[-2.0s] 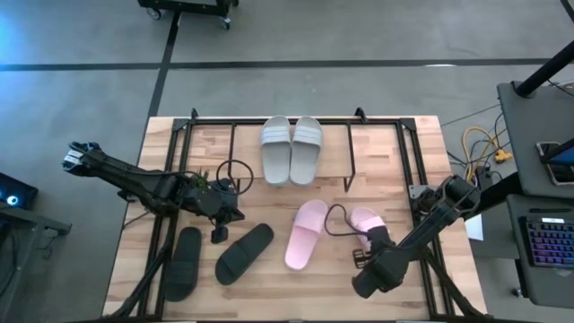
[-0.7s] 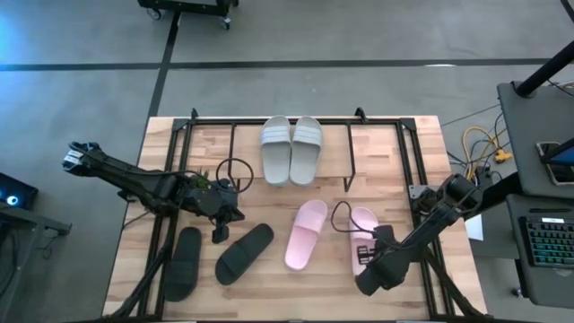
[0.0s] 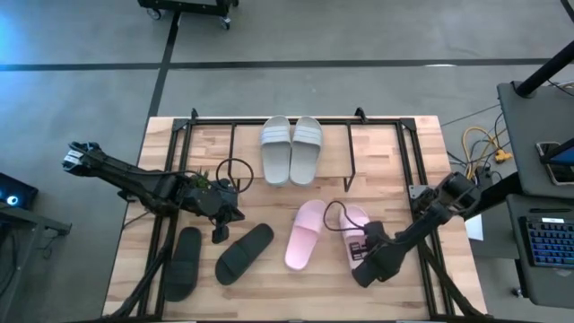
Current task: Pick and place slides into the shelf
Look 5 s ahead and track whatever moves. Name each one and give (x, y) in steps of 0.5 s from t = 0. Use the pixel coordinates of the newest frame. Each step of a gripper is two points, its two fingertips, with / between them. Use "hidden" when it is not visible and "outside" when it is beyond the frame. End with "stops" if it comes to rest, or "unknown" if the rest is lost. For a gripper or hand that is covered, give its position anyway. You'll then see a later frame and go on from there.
pink slide: (357, 240) (340, 231) (341, 232) (342, 232) (340, 224) (340, 224) (340, 224) (340, 224) (340, 224) (339, 217) (337, 211)
robot's right gripper: (375, 240)/(376, 240) (353, 229)/(353, 229) (367, 256)/(367, 256) (361, 274)/(362, 273) (344, 263)/(345, 263) (356, 268)/(357, 268) (349, 270)/(349, 270) (356, 256)/(357, 255) (337, 269)/(338, 269) (349, 256)/(350, 256) (350, 243)/(350, 243)

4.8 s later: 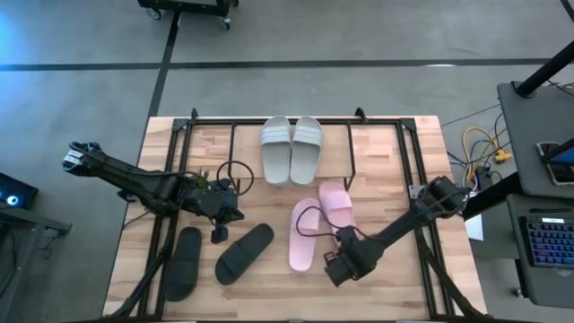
pink slide: (338, 214) (335, 205) stops
pink slide: (304, 234) (304, 234) (304, 234) (304, 233) (306, 222) (307, 218) (307, 217) (307, 217) (309, 209) stops
grey striped slide: (276, 150) (276, 150) (276, 150) (276, 150) (276, 150) (276, 150) (276, 150) (276, 150) (278, 150) (276, 157) (275, 167)
grey striped slide: (306, 150) (306, 150) (306, 150) (306, 150) (306, 150) (306, 150) (306, 150) (306, 150) (308, 150) (306, 154) (306, 161)
wooden shelf with black frame: (291, 155) (291, 155) (291, 155) (291, 155) (291, 155) (291, 155) (291, 155) (291, 155) (294, 155) (293, 159) (293, 168)
robot's left gripper: (244, 216)/(244, 216) (244, 216)/(244, 217) (244, 216)/(244, 217) (244, 216)/(244, 217) (243, 217)/(243, 217) (242, 220)/(242, 220) (265, 224)/(265, 224) (288, 221)/(288, 221) (298, 207)/(298, 208) (295, 203)/(295, 204) (290, 216)/(290, 216)
robot's right gripper: (348, 250)/(349, 250) (337, 245)/(338, 245) (319, 276)/(319, 276) (297, 278)/(297, 278) (309, 258)/(310, 258) (308, 256)/(309, 256) (327, 227)/(327, 227) (337, 213)/(338, 213) (341, 212)/(341, 212) (352, 229)/(352, 229) (360, 237)/(360, 237)

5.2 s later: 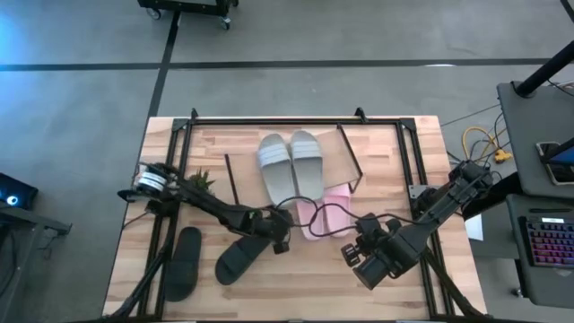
grey striped slide: (276, 170) (276, 169) (276, 169) (275, 166) (274, 162) (274, 162) (274, 162) (274, 162) (274, 162) (282, 160) (283, 159)
robot's left gripper: (293, 222)/(293, 222) (300, 238)/(300, 239) (259, 242)/(259, 243) (244, 214)/(244, 215) (244, 215)/(245, 215) (220, 203)/(220, 203) (216, 186)/(216, 186) (223, 175)/(223, 175) (229, 168)/(230, 168) (242, 160)/(242, 160) (236, 159)/(236, 159)
robot's right gripper: (360, 237)/(360, 237) (364, 233)/(365, 233) (372, 227)/(373, 227) (369, 222)/(370, 222) (377, 194)/(377, 194) (375, 164)/(375, 163) (358, 170)/(358, 170) (355, 172)/(356, 172) (355, 174)/(355, 174) (361, 182)/(361, 182) (362, 178)/(363, 178)

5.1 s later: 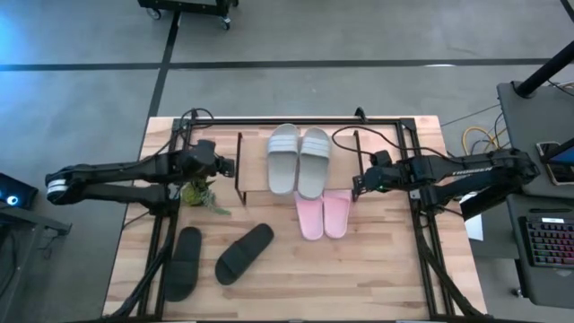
black slide: (244, 254) (244, 254) (244, 254) (244, 254) (244, 254) (244, 254) (244, 254) (244, 254) (249, 251) (257, 247) (257, 247)
black slide: (183, 264) (183, 264) (183, 264) (183, 264) (183, 264) (183, 264) (183, 262) (183, 260) (185, 256) (192, 250) (192, 250)
robot's left gripper: (232, 160)/(233, 160) (224, 162)/(224, 162) (235, 233)/(235, 233) (224, 278)/(224, 278) (225, 295)/(225, 295) (216, 291)/(216, 291) (212, 278)/(212, 278) (212, 278)/(212, 278) (222, 270)/(222, 270) (226, 267)/(226, 267) (226, 267)/(226, 267)
robot's right gripper: (362, 178)/(363, 178) (374, 170)/(375, 170) (367, 199)/(367, 199) (355, 229)/(355, 228) (333, 255)/(333, 254) (287, 269)/(289, 265) (258, 260)/(262, 255) (253, 256)/(259, 251) (254, 258)/(260, 252) (264, 257)/(270, 251) (258, 256)/(264, 249)

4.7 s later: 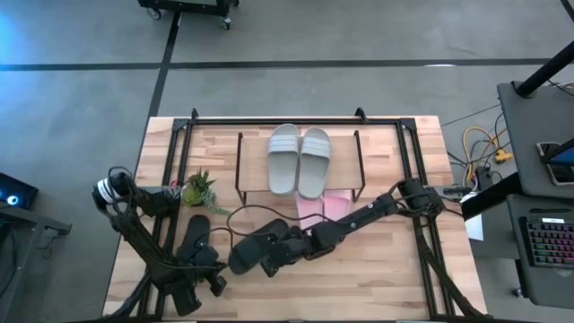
black slide: (257, 247) (257, 247) (259, 246) (266, 249) (279, 255) (299, 263) (307, 269) (308, 274) stops
robot's left gripper: (226, 267)/(226, 267) (228, 265)/(228, 265) (229, 263)/(229, 263) (223, 265)/(223, 265) (220, 266)/(220, 266) (225, 275)/(225, 275) (226, 279)/(226, 279) (227, 279)/(227, 279) (231, 280)/(231, 280) (232, 277)/(232, 277) (233, 274)/(233, 274)
robot's right gripper: (263, 255)/(269, 248) (257, 258)/(264, 251) (255, 256)/(259, 251) (252, 258)/(252, 258) (275, 271)/(276, 271) (296, 269)/(297, 269) (297, 272)/(299, 272) (303, 284)/(313, 280) (320, 267)/(322, 265) (321, 280)/(318, 271) (312, 278)/(306, 267)

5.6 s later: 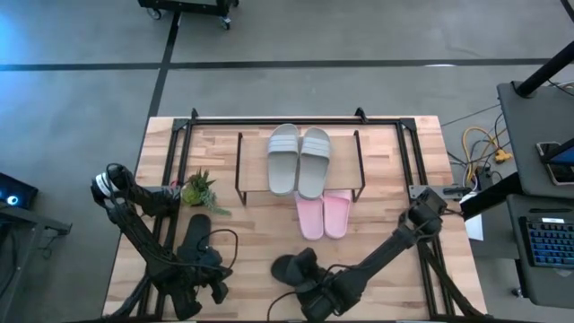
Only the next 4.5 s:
black slide: (307, 275) (290, 254) (288, 245) (289, 243) stops
robot's left gripper: (232, 273)/(232, 273) (232, 273)/(232, 273) (232, 272)/(232, 272) (233, 273)/(233, 273) (251, 254)/(251, 254) (268, 239)/(268, 239) (267, 242)/(267, 242) (274, 241)/(274, 241) (276, 231)/(276, 231) (266, 245)/(266, 245)
robot's right gripper: (302, 271)/(300, 267) (285, 241)/(285, 241) (290, 234)/(291, 229) (293, 243)/(295, 234) (288, 231)/(292, 223) (309, 231)/(309, 231) stops

